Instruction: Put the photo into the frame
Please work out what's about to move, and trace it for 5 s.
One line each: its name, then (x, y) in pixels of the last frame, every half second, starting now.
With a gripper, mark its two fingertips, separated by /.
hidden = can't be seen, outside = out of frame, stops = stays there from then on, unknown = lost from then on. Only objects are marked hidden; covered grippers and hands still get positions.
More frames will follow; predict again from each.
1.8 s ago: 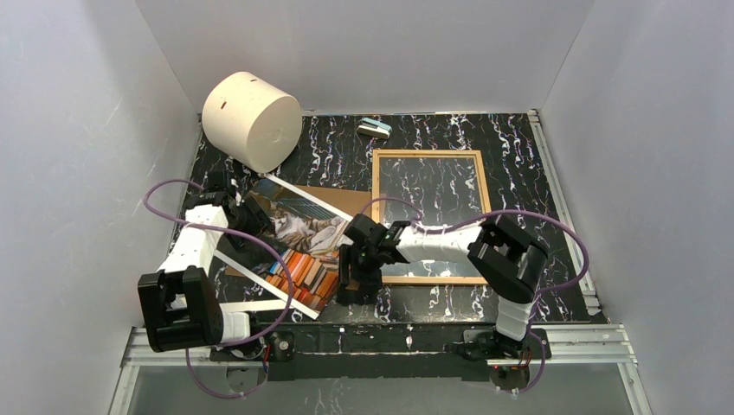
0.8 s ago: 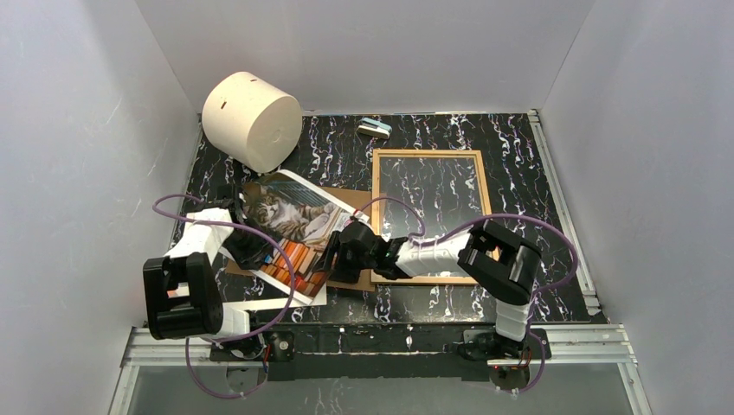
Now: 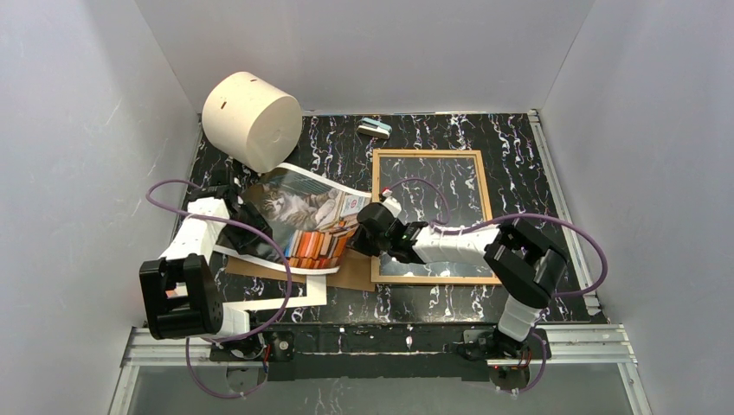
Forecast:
cat and books photo: (297, 224) (313, 217) (322, 211) (320, 208) (326, 208) stops
robot's left gripper: (260, 250)/(271, 240) (262, 246)/(273, 235) (254, 248)/(273, 231) (263, 242)/(280, 225) (278, 254)/(294, 240) (286, 282)/(297, 274) (279, 300)/(280, 299) stops
robot's right gripper: (348, 242)/(350, 243) (370, 227)/(370, 227) (391, 212)/(391, 212) (377, 208)/(377, 208) (389, 198)/(410, 202) (344, 277)/(363, 284) (315, 286)/(334, 293) (303, 285)/(322, 292) (295, 281)/(316, 290) (304, 262)/(324, 271) (306, 279)/(328, 288)

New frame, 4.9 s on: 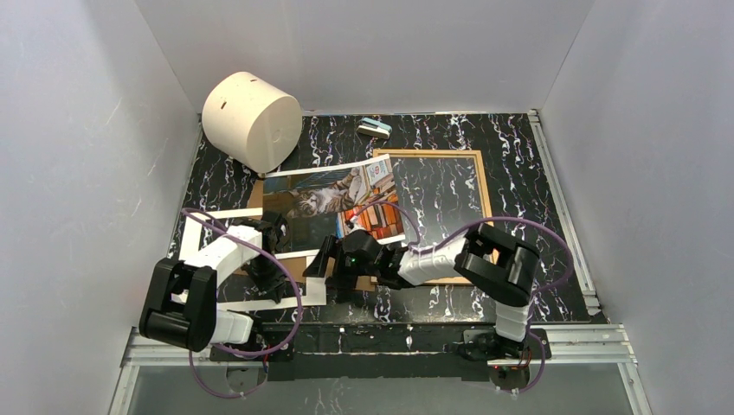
white mat border: (253, 258) (253, 257) (251, 256) (243, 260) (238, 263) (237, 265) (239, 269) (236, 267) (237, 268) (239, 269) (258, 266)
robot's left gripper: (281, 301)/(281, 301) (281, 301)/(281, 301) (284, 297)/(284, 297) (284, 297)/(284, 297) (285, 297)/(285, 297) (286, 297)/(286, 297) (288, 295)/(288, 295) (289, 295)/(289, 295) (289, 295)/(289, 295) (287, 294)/(287, 294) (281, 265)/(285, 263)
robot's right gripper: (305, 272)/(326, 281) (307, 289)/(329, 301) (303, 285)/(322, 302) (309, 272)/(326, 285) (306, 276)/(319, 285) (300, 276)/(314, 289) (308, 278)/(318, 289) (313, 277)/(318, 280) (311, 270)/(318, 276) (315, 269)/(316, 270) (321, 273)/(321, 273)

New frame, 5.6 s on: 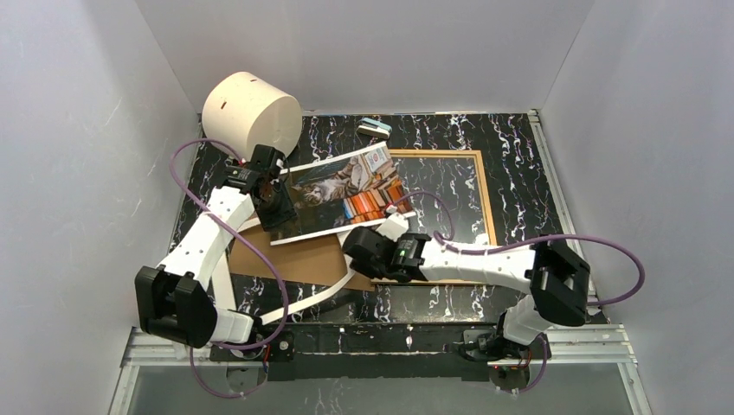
cat and books photo: (338, 195) (340, 187) (344, 170) (347, 162) (347, 162) (347, 162) (347, 162) (347, 162) (347, 162) (347, 162) (345, 170)
white mat border: (281, 261) (330, 254) (392, 198) (464, 134) (460, 166) (434, 210) (429, 223) (430, 229) stops
robot's left gripper: (285, 227)/(294, 222) (287, 227)/(303, 219) (294, 226)/(313, 216) (306, 220)/(332, 209) (331, 205)/(355, 195) (316, 203)/(339, 188) (311, 196)/(336, 185) (304, 211)/(328, 202) (292, 219)/(314, 209) (290, 212)/(311, 202) (287, 212)/(307, 201)
robot's right gripper: (355, 262)/(355, 262) (406, 238)/(406, 238) (456, 176)/(456, 176) (487, 122)/(487, 122) (447, 135)/(447, 135) (407, 227)/(408, 227) (404, 246)/(426, 240) (393, 204)/(413, 215) (383, 163)/(397, 173) (383, 164)/(390, 170) (380, 165)/(380, 165)

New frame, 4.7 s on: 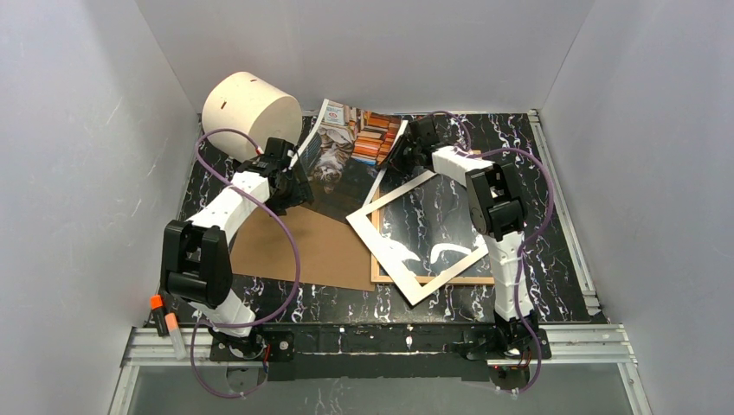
cat and books photo: (347, 162) (342, 178) (337, 194) (314, 225) (304, 238) stops
white mat border: (430, 229) (437, 237) (444, 244) (447, 245) (448, 245) (448, 245) (448, 245) (447, 239) (443, 222) (437, 219) (431, 216)
robot's left gripper: (289, 212)/(309, 202) (286, 207)/(306, 197) (281, 196)/(301, 185) (277, 219)/(298, 207) (289, 225)/(309, 214) (295, 237)/(314, 226) stops
robot's right gripper: (380, 165)/(386, 170) (381, 169)/(381, 169) (380, 187)/(380, 187) (349, 220)/(352, 222) (377, 211)/(397, 220) (390, 232)/(409, 239) (385, 225)/(402, 231) (390, 228)/(399, 231) (387, 218)/(396, 220) (372, 218)/(380, 219) (378, 223)/(390, 225)

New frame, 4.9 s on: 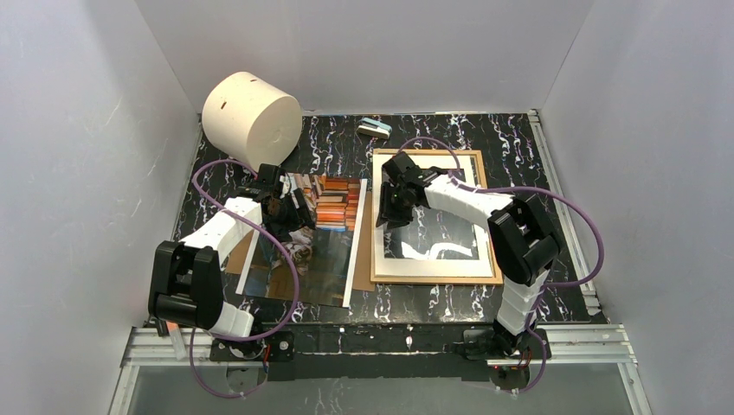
robot's left gripper: (295, 238)/(315, 227) (296, 238)/(315, 227) (296, 238)/(315, 227) (296, 239)/(315, 227) (296, 239)/(316, 228) (296, 240)/(316, 228) (296, 240)/(316, 228) (298, 239)/(318, 227) (334, 232)/(355, 223) (359, 242)/(380, 236) (361, 241)/(381, 235)
robot's right gripper: (377, 224)/(388, 226) (381, 218)/(397, 222) (372, 219)/(386, 222) (381, 221)/(384, 222) (388, 222)/(389, 223) (389, 221)/(390, 222) (386, 220)/(391, 222) (389, 215)/(404, 219) (464, 215)/(478, 224) (482, 229)/(489, 234) (477, 228)/(483, 233)

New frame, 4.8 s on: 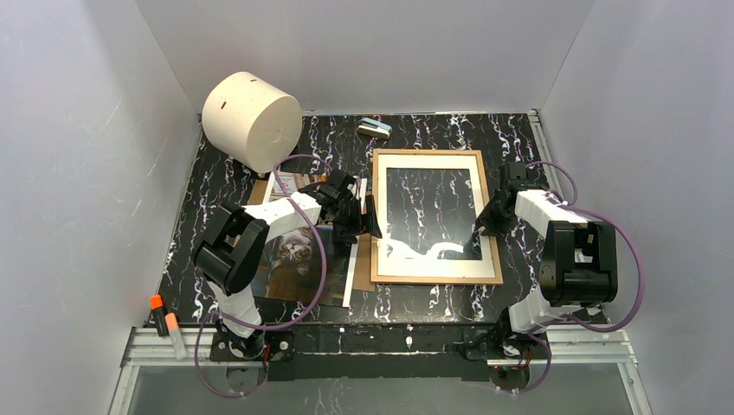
robot's left gripper: (361, 241)/(381, 235) (361, 241)/(382, 235) (360, 242)/(381, 236) (361, 243)/(378, 238) (342, 230)/(362, 225) (289, 230)/(308, 220) (279, 261)/(295, 252) (282, 270)/(297, 263) stops
robot's right gripper: (477, 228)/(484, 233) (485, 226)/(494, 232) (485, 256)/(490, 259) (465, 250)/(471, 253) (426, 223)/(438, 232) (355, 201)/(375, 210) (338, 248)/(360, 254) (339, 288)/(360, 294) (333, 280)/(351, 289) (324, 266)/(339, 277) (328, 239)/(336, 246)

